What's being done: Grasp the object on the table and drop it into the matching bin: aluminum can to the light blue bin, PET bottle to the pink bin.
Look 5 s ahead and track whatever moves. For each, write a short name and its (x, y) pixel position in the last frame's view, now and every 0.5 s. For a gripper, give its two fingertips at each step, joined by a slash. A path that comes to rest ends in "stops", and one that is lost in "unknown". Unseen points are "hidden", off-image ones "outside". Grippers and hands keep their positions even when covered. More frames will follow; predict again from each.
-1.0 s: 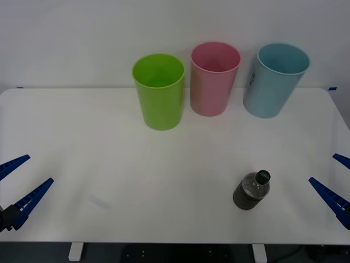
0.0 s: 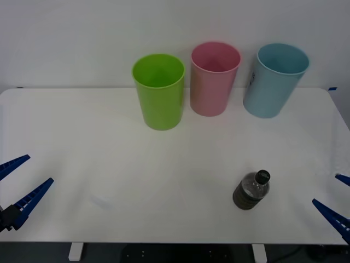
PET bottle with black cap: (251, 190) (251, 190) (251, 190) (251, 190) (251, 190) (251, 190) (254, 186) (258, 179) (262, 172) (272, 149) (285, 117)
robot's right gripper: (317, 200)/(338, 177) (300, 210)/(322, 183) (279, 216)/(299, 188) (260, 211)/(279, 184) (244, 199)/(262, 175) (234, 193)/(252, 169) (236, 189)/(250, 171) (241, 181)/(246, 175) (248, 172)/(253, 167) (256, 148)/(262, 144) (269, 113)/(275, 110)

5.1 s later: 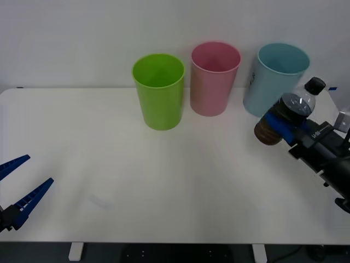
PET bottle with black cap: (287, 113) (287, 78) (273, 47) (253, 29) (235, 23) (221, 18) (217, 46) (214, 77) (214, 85) stops
robot's right gripper: (270, 109)/(276, 107) (269, 75)/(274, 73) (257, 44)/(263, 42) (235, 25)/(241, 23) (216, 20)/(223, 17) (208, 21)/(215, 18) (199, 25)/(226, 14) (211, 32)/(237, 20) (238, 57)/(265, 41) (260, 96)/(283, 73) (272, 136)/(294, 108)

